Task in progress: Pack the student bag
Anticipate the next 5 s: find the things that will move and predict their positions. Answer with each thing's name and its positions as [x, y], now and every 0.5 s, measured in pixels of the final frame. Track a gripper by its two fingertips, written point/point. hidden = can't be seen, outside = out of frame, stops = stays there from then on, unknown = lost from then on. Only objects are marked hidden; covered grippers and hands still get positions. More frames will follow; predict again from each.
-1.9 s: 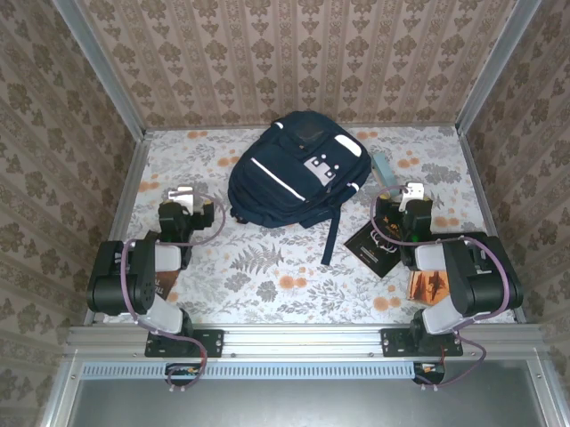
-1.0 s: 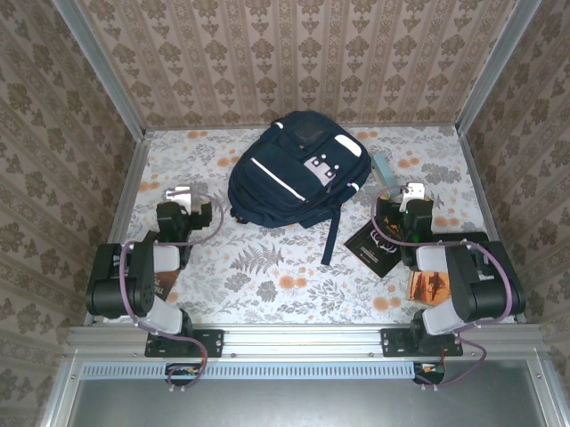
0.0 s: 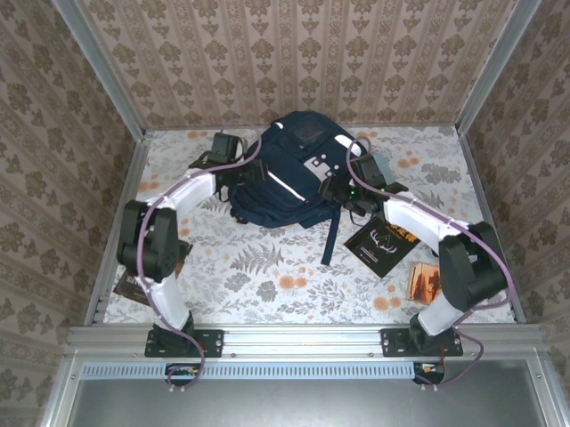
navy blue backpack: [298, 172] [294, 174] [267, 202] [268, 202] [268, 202] [268, 202] [267, 200] [265, 197] stops
left gripper: [257, 173]/[259, 183] [254, 187]/[255, 194] [242, 223]/[243, 230] [282, 225]/[275, 234] [305, 227]/[292, 235] [299, 231]/[292, 234] [292, 213]/[287, 217] [272, 200]/[269, 204] [262, 193]/[260, 197] stops
right gripper: [328, 184]/[322, 195] [319, 182]/[315, 189] [302, 193]/[299, 201] [340, 194]/[336, 203] [365, 195]/[360, 204] [368, 195]/[362, 204] [351, 203]/[346, 213] [325, 202]/[324, 214] [314, 201]/[316, 213] [310, 198]/[313, 211] [304, 215]/[312, 227]

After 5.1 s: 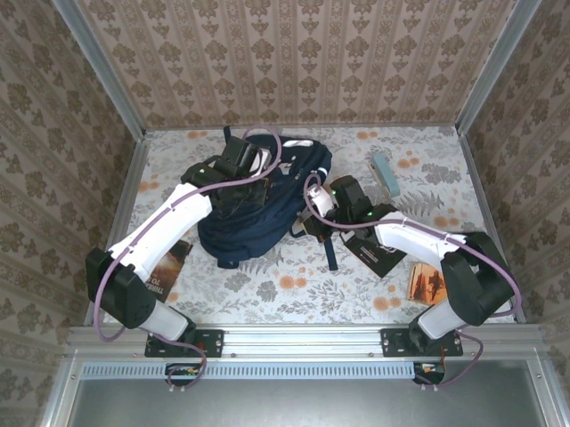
left gripper: [261, 189]/[259, 194] [279, 180]/[279, 194] [287, 213]/[278, 224] [287, 229]/[278, 236] [282, 223]/[277, 227] [278, 209]/[273, 213] [273, 196]/[270, 200] [272, 190]/[268, 194] [272, 190]/[268, 194] [274, 191]/[271, 195] [276, 190]/[273, 194]
right gripper: [303, 218]/[312, 230] [314, 219]/[319, 231] [324, 206]/[325, 218] [334, 201]/[333, 213] [332, 204]/[332, 216] [322, 208]/[324, 220] [312, 212]/[317, 224] [307, 214]/[313, 227] [305, 215]/[311, 228] [305, 225]/[313, 237] [307, 215]/[318, 229]

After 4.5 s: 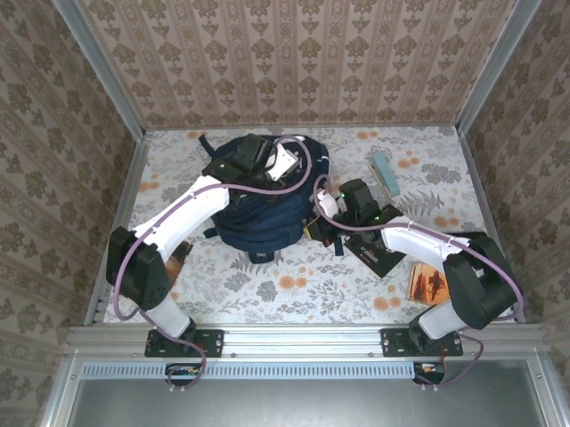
navy blue backpack: [265, 193] [266, 192] [266, 192] [266, 191] [262, 192] [256, 193] [252, 192] [252, 192] [252, 192] [252, 192] [264, 186]
left gripper: [274, 191]/[271, 195] [276, 190]/[273, 194] [278, 189]/[276, 193] [278, 187]/[276, 192] [270, 185]/[268, 191] [262, 190]/[263, 204] [263, 222]/[267, 235] [262, 223]/[266, 233] [260, 229]/[263, 234] [259, 230]/[261, 234] [248, 225]/[248, 229]
right gripper: [305, 225]/[313, 237] [307, 215]/[318, 229] [309, 205]/[324, 222] [304, 200]/[320, 218] [291, 197]/[308, 215] [281, 199]/[296, 215] [271, 200]/[287, 215] [271, 201]/[286, 216] [271, 201]/[286, 216] [274, 206]/[288, 219] [291, 201]/[302, 213]

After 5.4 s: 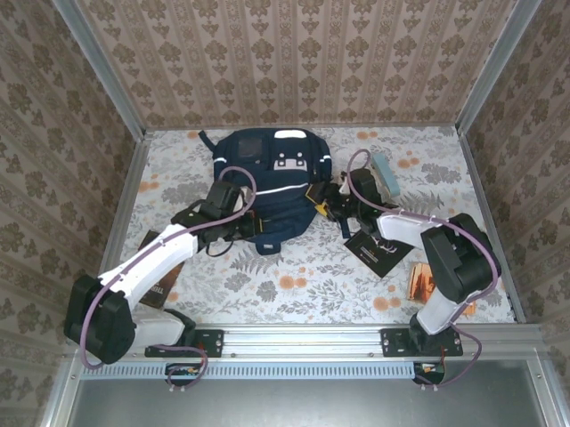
navy blue backpack: [271, 184] [281, 187] [281, 186] [281, 185] [285, 183] stops
Three Days to See book: [152, 270] [152, 270] [152, 270] [152, 270] [152, 270] [152, 270] [152, 270] [152, 270] [152, 270] [152, 270] [183, 263]
left gripper: [259, 222]/[260, 225] [289, 227]/[289, 230] [279, 223]/[279, 227] [269, 219]/[269, 223] [252, 212]/[252, 215] [238, 202]/[238, 206] [235, 189]/[235, 192] [208, 187]/[211, 197] [189, 230]/[196, 238] [176, 230]/[183, 237] [211, 236]/[217, 243]
right gripper: [308, 195]/[322, 213] [330, 204]/[338, 213] [327, 207]/[334, 215] [323, 210]/[329, 216] [327, 208]/[331, 213] [329, 204]/[332, 208] [323, 203]/[327, 207] [302, 195]/[302, 206] [309, 195]/[307, 209] [301, 204]/[301, 216] [305, 205]/[304, 217]

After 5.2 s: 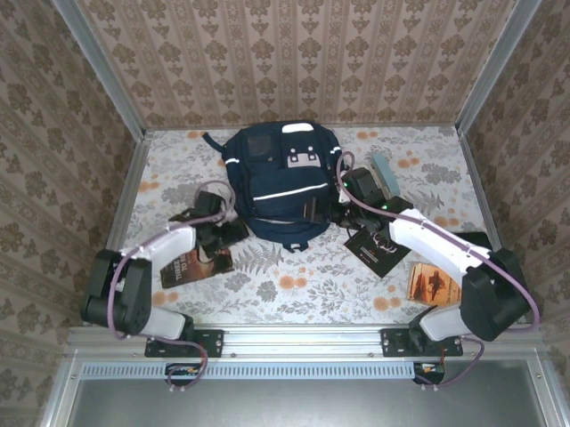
Three Days to See book: [195, 261] [211, 275] [211, 278] [214, 271] [231, 264] [231, 264] [231, 264] [232, 264] [235, 262] [238, 260] [235, 253]
left gripper: [224, 238]/[230, 246] [242, 272]/[246, 279] [205, 254]/[209, 262] [206, 240]/[211, 246] [231, 236]/[235, 242] [220, 237]/[223, 248] [215, 254]/[216, 265] [217, 254]/[216, 265] [220, 253]/[219, 262] [223, 252]/[222, 260] [222, 247]/[220, 253]
right gripper: [306, 206]/[305, 218] [312, 218]/[312, 230] [304, 227]/[304, 239] [307, 229]/[307, 240] [297, 235]/[298, 247] [257, 241]/[261, 252] [243, 246]/[247, 255] [245, 246]/[248, 255] [252, 248]/[255, 256] [258, 249]/[262, 258] [261, 243]/[265, 253]

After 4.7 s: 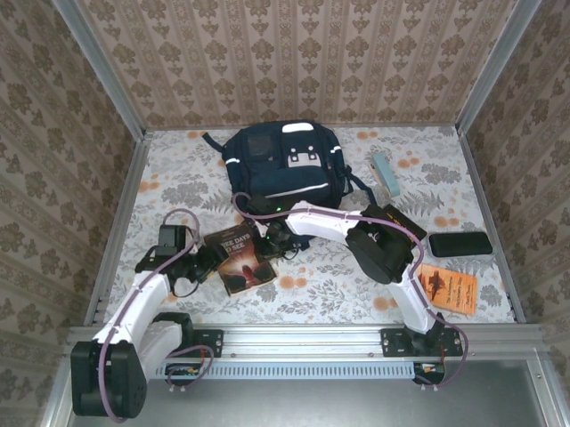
Three Days to See book: [240, 259] [232, 250] [224, 240] [246, 203] [264, 178] [264, 165] [262, 157] [261, 157] [277, 174] [337, 186] [360, 197]
left gripper: [224, 252]/[223, 259] [220, 243]/[218, 250] [215, 235]/[214, 240] [234, 200]/[232, 206] [251, 179]/[250, 184] [254, 167]/[252, 173] [252, 159]/[251, 164] [253, 160]/[251, 165] [259, 172]/[258, 185] [291, 189]/[288, 202] [303, 197]/[298, 208]
right gripper: [261, 249]/[265, 258] [261, 239]/[265, 249] [262, 228]/[265, 240] [281, 203]/[280, 217] [286, 187]/[298, 210] [285, 180]/[294, 205] [284, 172]/[289, 199] [284, 167]/[287, 189] [295, 181]/[297, 190] [349, 189]/[351, 195] [371, 201]/[373, 206]

